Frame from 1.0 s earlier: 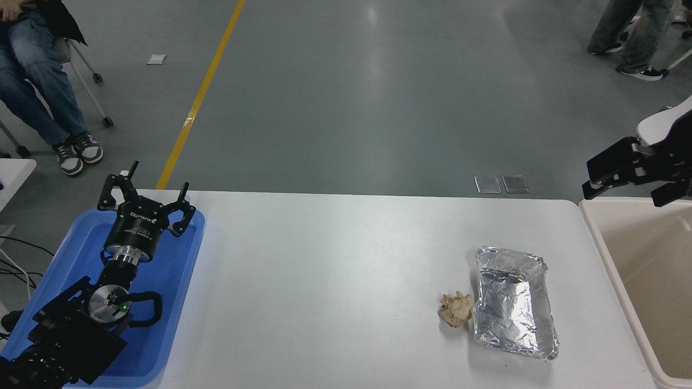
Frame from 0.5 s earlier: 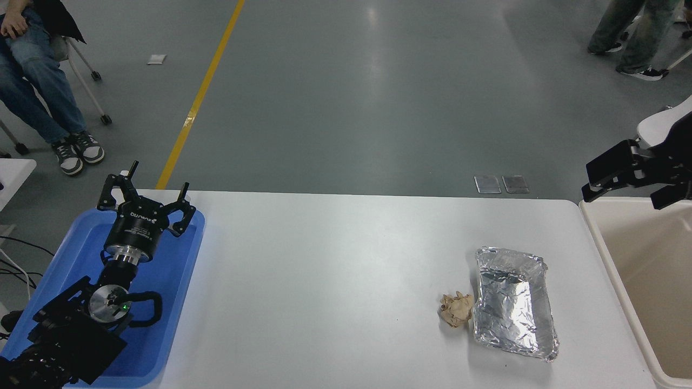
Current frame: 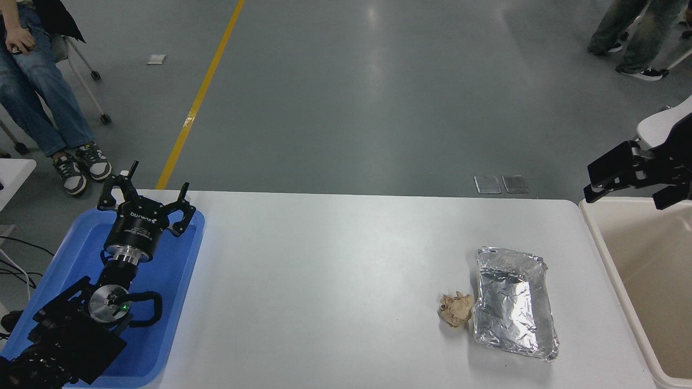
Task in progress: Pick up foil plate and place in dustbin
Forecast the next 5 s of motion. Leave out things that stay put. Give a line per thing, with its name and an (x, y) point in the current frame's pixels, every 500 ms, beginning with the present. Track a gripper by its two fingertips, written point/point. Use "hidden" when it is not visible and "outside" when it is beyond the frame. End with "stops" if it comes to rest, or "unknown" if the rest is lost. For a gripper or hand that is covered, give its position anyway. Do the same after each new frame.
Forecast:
foil tray: (515, 303) (515, 303) (515, 303) (515, 303) (515, 303) (515, 303) (515, 303) (515, 303) (516, 303) (523, 295) (545, 261)
robot's right gripper: (594, 198)/(660, 204) (593, 194)/(658, 199) (599, 183)/(664, 188) (605, 177)/(670, 185) (598, 209)/(661, 217) (567, 271)/(620, 280) (548, 295)/(594, 304) (537, 302)/(579, 310) (545, 309)/(546, 309) (545, 307)/(545, 307) (585, 252)/(585, 252)

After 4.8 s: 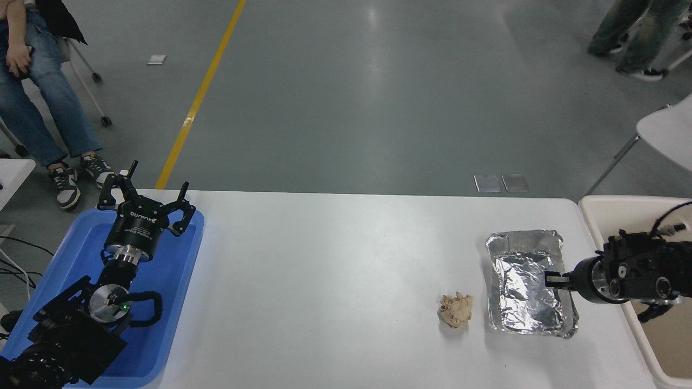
foil tray: (530, 283) (570, 224) (606, 171) (622, 146) (652, 148) (685, 176) (691, 217) (691, 257) (668, 311) hidden hidden
robot's right gripper: (566, 280)/(566, 280) (607, 226)/(607, 226) (650, 173)/(650, 173) (667, 151)/(667, 151) (691, 154)/(691, 154) outside outside outside outside outside (680, 173)/outside

